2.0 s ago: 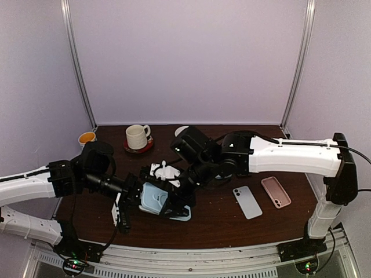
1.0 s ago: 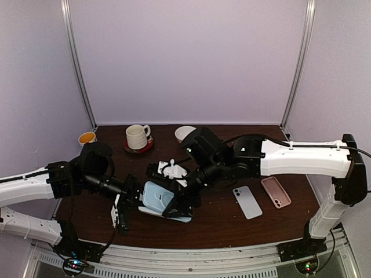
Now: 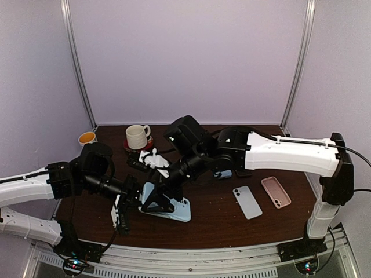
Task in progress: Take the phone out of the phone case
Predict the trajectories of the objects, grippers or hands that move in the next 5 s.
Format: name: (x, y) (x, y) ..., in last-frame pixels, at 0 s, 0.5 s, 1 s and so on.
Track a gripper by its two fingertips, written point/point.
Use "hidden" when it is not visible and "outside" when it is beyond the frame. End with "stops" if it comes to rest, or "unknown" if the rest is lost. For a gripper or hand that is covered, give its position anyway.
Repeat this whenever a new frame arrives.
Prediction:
light blue phone case: (166, 202) (166, 203) (165, 203) (164, 202) (163, 203) (163, 203) (163, 202) (163, 202) (168, 201) (181, 199) (189, 183)
white phone: (165, 206) (165, 207) (164, 207) (163, 206) (162, 207) (162, 207) (162, 207) (162, 206) (163, 204) (164, 200) (158, 181)
robot's left gripper: (156, 204)/(155, 205) (155, 205)/(155, 206) (154, 205)/(154, 206) (153, 204)/(153, 205) (154, 204)/(153, 205) (153, 205)/(153, 206) (153, 205)/(153, 206) (154, 204)/(153, 206) (154, 202)/(153, 204) (156, 199)/(155, 201) (153, 193)/(152, 195)
robot's right gripper: (143, 209)/(147, 184) (140, 210)/(145, 184) (150, 217)/(155, 193) (167, 219)/(172, 194) (179, 219)/(184, 197) (182, 223)/(184, 201) (180, 224)/(184, 202) (181, 222)/(184, 203) (183, 219)/(186, 201) (190, 217)/(194, 198) (226, 212)/(235, 198)

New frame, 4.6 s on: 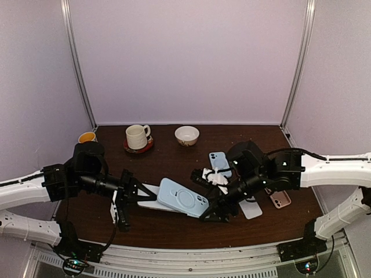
light blue phone case: (183, 198) (191, 179) (199, 160) (197, 166) (194, 177) stops
white phone: (164, 199) (157, 176) (150, 153) (149, 148) (151, 153) (163, 184) (178, 217) (187, 222) (189, 225) (201, 224) (213, 215)
robot's left gripper: (155, 198)/(154, 199) (152, 188)/(152, 189) (143, 155)/(143, 157) (139, 147)/(139, 148) (145, 153)/(145, 155) (153, 184)/(152, 186) (170, 216)/(169, 217) (179, 221)/(178, 222) (180, 222)/(179, 223) (179, 214)/(174, 221) (158, 178)/(162, 210)
robot's right gripper: (199, 218)/(203, 200) (227, 205)/(239, 193) (208, 175)/(227, 171) (190, 178)/(208, 177) (186, 177)/(208, 177) (211, 202)/(221, 181) (202, 233)/(205, 204) (188, 239)/(192, 209) (181, 236)/(184, 217) (190, 237)/(196, 218) (207, 220)/(218, 206)

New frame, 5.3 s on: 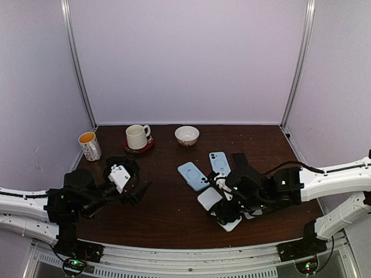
white phone: (219, 209) (208, 211) (209, 213) (206, 215) stops
robot's left gripper: (132, 157)/(151, 182) (112, 164)/(135, 174) (112, 169)/(135, 177) (113, 170)/(135, 178) (113, 170)/(136, 178) (110, 157)/(134, 165) (87, 134)/(111, 142) (70, 136)/(92, 139) (76, 149)/(97, 152) stops
robot's right gripper: (209, 213)/(222, 202) (198, 214)/(212, 206) (200, 217)/(215, 210) (196, 217)/(214, 209) (194, 217)/(214, 209) (196, 190)/(218, 179) (242, 134)/(266, 129) (259, 134)/(283, 129) (275, 144)/(298, 141) (280, 151)/(301, 151) (280, 144)/(301, 145)

